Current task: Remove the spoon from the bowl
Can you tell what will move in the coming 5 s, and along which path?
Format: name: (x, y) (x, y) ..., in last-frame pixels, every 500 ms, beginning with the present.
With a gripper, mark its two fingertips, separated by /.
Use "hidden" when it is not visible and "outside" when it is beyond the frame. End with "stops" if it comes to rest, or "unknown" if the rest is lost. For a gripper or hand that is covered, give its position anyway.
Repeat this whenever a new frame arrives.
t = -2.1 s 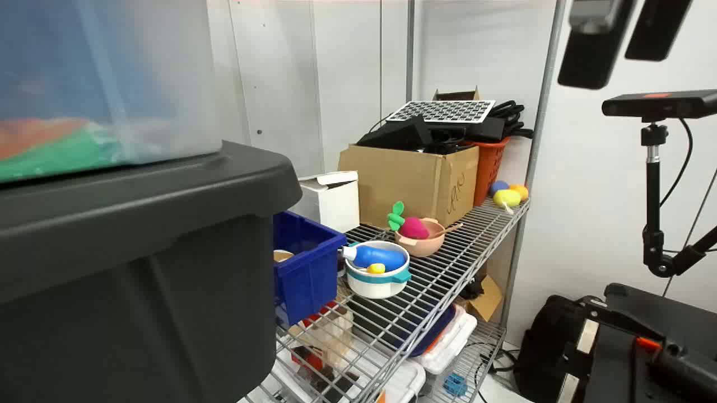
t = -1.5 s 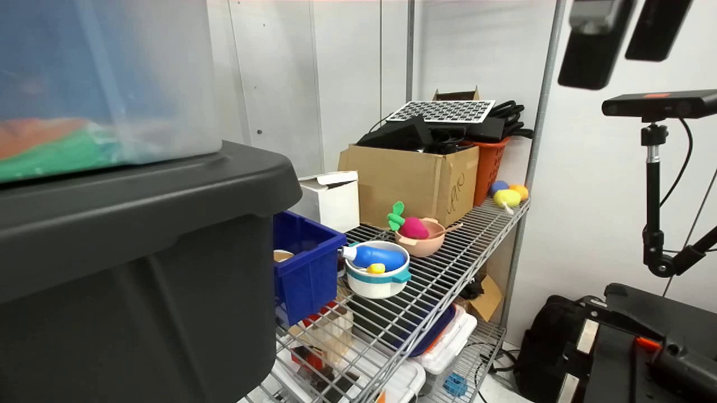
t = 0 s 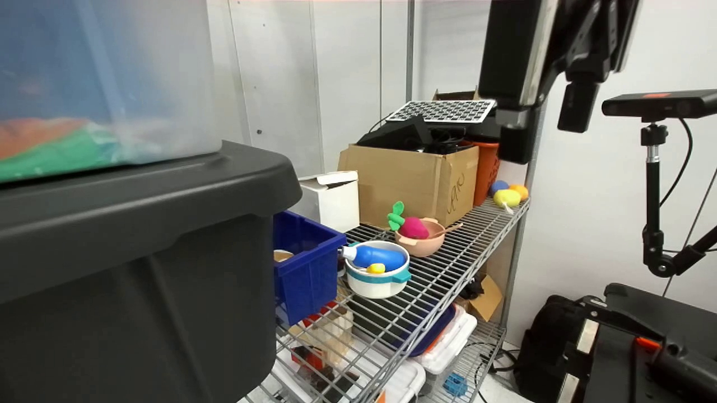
gripper: (569, 129)/(514, 157) (548, 135)/(498, 155) (537, 139)/(494, 156) (527, 162)/(496, 182) (525, 163)/(494, 184) (491, 210)/(462, 234) (463, 225)/(435, 245) (458, 213)/(430, 230) (466, 200)/(439, 214) (472, 210)/(444, 224) (472, 221)/(442, 235)

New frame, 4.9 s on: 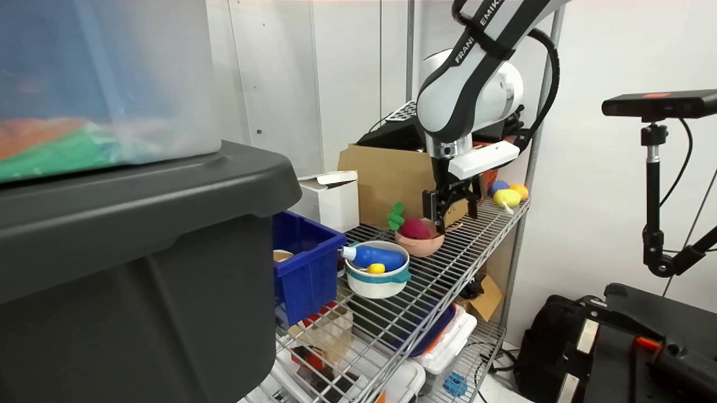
gripper: (473, 218)/(443, 233) (468, 227)/(442, 240) (459, 235)/(449, 240) (453, 237)/(453, 237) (450, 233)/(450, 233) (456, 223)/(439, 232) (460, 212)/(431, 226) (460, 212)/(431, 226) (456, 215)/(427, 228) (432, 197)/(403, 211) (428, 194)/(401, 209)

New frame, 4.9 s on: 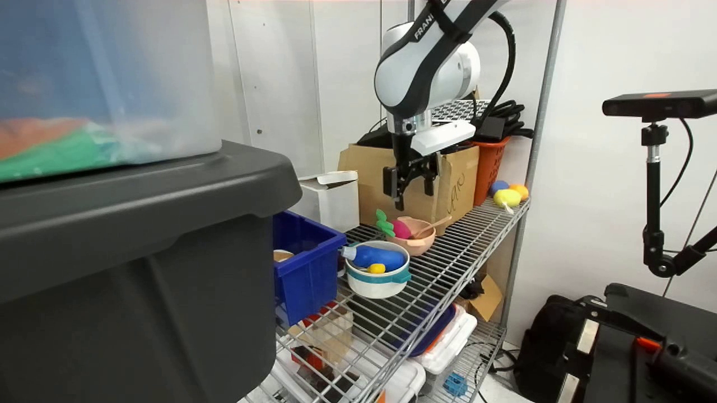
gripper: (429, 195)/(402, 209) (427, 191)/(407, 206) (442, 186)/(424, 201) (445, 188)/(427, 202) (445, 188)/(427, 202) (445, 189)/(427, 204) (444, 191)/(426, 205) (444, 195)/(426, 210) (448, 204)/(433, 220) (451, 211)/(436, 227) (451, 217)/(437, 233)

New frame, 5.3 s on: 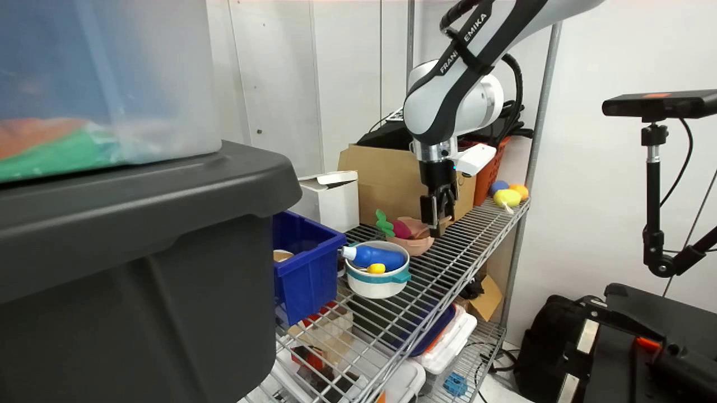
small wooden spoon: (429, 228) (428, 230) (426, 231) (424, 225) (421, 216) (419, 206) (420, 201) (419, 195) (416, 187) (407, 180) (379, 185)
gripper: (450, 220)/(437, 237) (446, 228)/(438, 237) (442, 230)/(440, 233) (441, 226)/(438, 230) (439, 215)/(436, 218) (439, 203)/(436, 206) (440, 199)/(438, 202) (440, 193)/(438, 196) (437, 186)/(435, 189) (431, 178)/(429, 181) (408, 175)/(406, 179)

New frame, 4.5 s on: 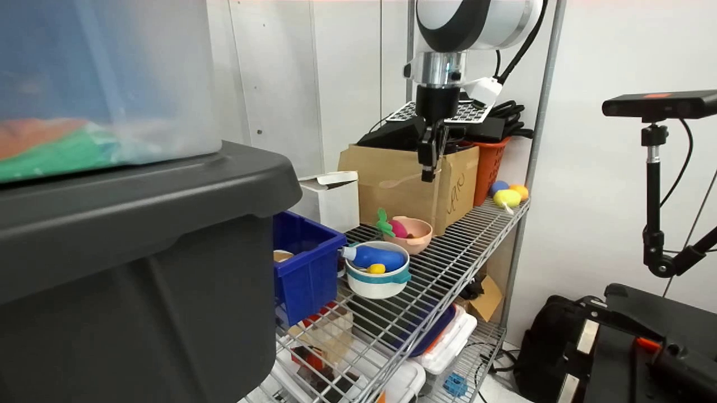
small wooden spoon: (407, 179) (377, 186) (350, 193) (337, 207) (339, 220) (336, 224) (326, 222) (315, 227) (301, 243) (291, 253) (291, 253)
gripper: (429, 177)/(427, 180) (406, 176)/(405, 179) (375, 190)/(373, 194) (366, 203)/(364, 208) (368, 216)/(366, 221) (365, 221)/(364, 226) (353, 218)/(351, 222) (345, 218)/(341, 225) (347, 205)/(336, 224) (369, 193)/(357, 213) (423, 186)/(418, 205)

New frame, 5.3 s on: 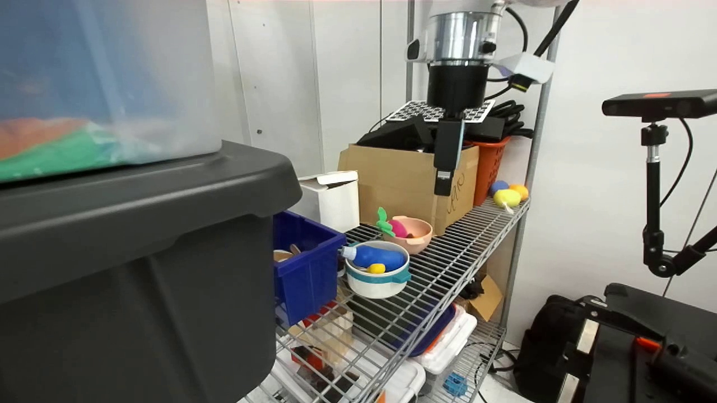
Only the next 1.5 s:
gripper: (447, 177)/(443, 194) (466, 174)/(452, 189) (465, 191)/(440, 208) (466, 193)/(441, 210)

